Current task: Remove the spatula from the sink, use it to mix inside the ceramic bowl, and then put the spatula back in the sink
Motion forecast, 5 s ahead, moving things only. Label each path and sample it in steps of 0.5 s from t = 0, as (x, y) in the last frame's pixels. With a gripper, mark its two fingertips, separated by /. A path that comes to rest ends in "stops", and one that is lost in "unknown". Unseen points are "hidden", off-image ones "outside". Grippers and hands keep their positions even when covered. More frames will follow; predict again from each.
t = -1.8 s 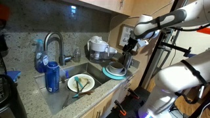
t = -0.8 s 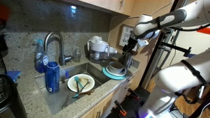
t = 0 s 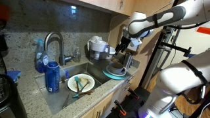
gripper: (122, 52)/(116, 54) (115, 53)/(110, 55) (109, 56)/(103, 58) (100, 62)/(95, 64) (92, 65)/(87, 67) (90, 64)/(85, 67) (89, 65)/(84, 67) (83, 70)/(75, 72) (82, 79)/(72, 81) (86, 84)/(76, 86) (89, 87)/(79, 90)

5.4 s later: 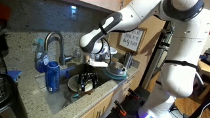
teal spatula with wooden handle: (83, 94) (83, 94) (83, 94) (83, 94) (83, 94) (83, 94) (83, 94) (83, 94) (82, 94) (79, 92) (79, 82)
gripper: (93, 88)/(84, 91) (95, 86)/(86, 89) (92, 86)/(83, 89) (93, 88)/(85, 92) (96, 89)/(88, 93) (97, 87)/(89, 92) (96, 88)/(88, 94) (96, 90)/(90, 95) (95, 92)/(92, 94) (92, 90)/(90, 91) (90, 81)/(88, 82)

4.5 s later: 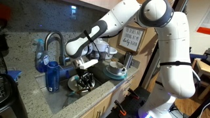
teal spatula with wooden handle: (78, 91) (79, 81) (85, 74) (91, 68) (98, 61) (108, 55) (121, 52) (129, 52) (123, 55) (119, 57) (116, 58)
gripper: (92, 89)/(90, 91) (91, 80)/(88, 81) (92, 71)/(90, 72) (101, 61)/(98, 62) (110, 50)/(107, 51) (119, 43)/(116, 43) (134, 42)/(131, 42) (141, 45)/(138, 45) (131, 51)/(129, 51) (126, 55)/(124, 55) (125, 55)/(122, 55)

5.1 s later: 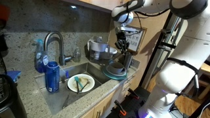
teal spatula with wooden handle: (116, 58) (118, 58) (119, 59) (121, 62) (123, 64) (124, 64) (122, 63) (120, 62) (119, 62) (120, 62) (123, 63)
gripper: (125, 54)/(122, 54) (127, 53)/(124, 53) (128, 54)/(126, 54) (131, 57)/(128, 57) (133, 58)/(131, 58) (136, 58)/(134, 58) (134, 58)/(132, 58) (129, 58)/(127, 59) (126, 58)/(124, 58) (129, 58)/(127, 58) (134, 56)/(131, 56)

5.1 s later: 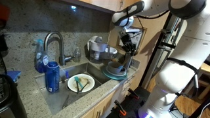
teal spatula with wooden handle: (124, 63) (122, 62) (121, 62) (122, 62) (124, 61) (121, 60) (118, 58) (113, 55) (102, 56) (93, 54) (86, 56)
gripper: (134, 56)/(132, 56) (132, 57)/(130, 57) (128, 58)/(126, 58) (129, 57)/(127, 57) (132, 55)/(130, 55) (130, 53)/(128, 54) (127, 47)/(125, 48) (122, 48)/(120, 49) (112, 49)/(111, 50) (105, 50)/(103, 50) (99, 51)/(98, 52)

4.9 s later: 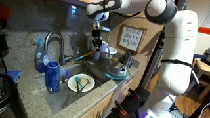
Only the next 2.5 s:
teal spatula with wooden handle: (86, 55) (82, 62) (81, 76) (82, 83) (83, 89) (84, 94)
gripper: (99, 51)/(98, 51) (95, 58)/(94, 58) (95, 70)/(94, 70) (97, 76)/(95, 76) (98, 76)/(95, 76) (95, 72)/(91, 72)

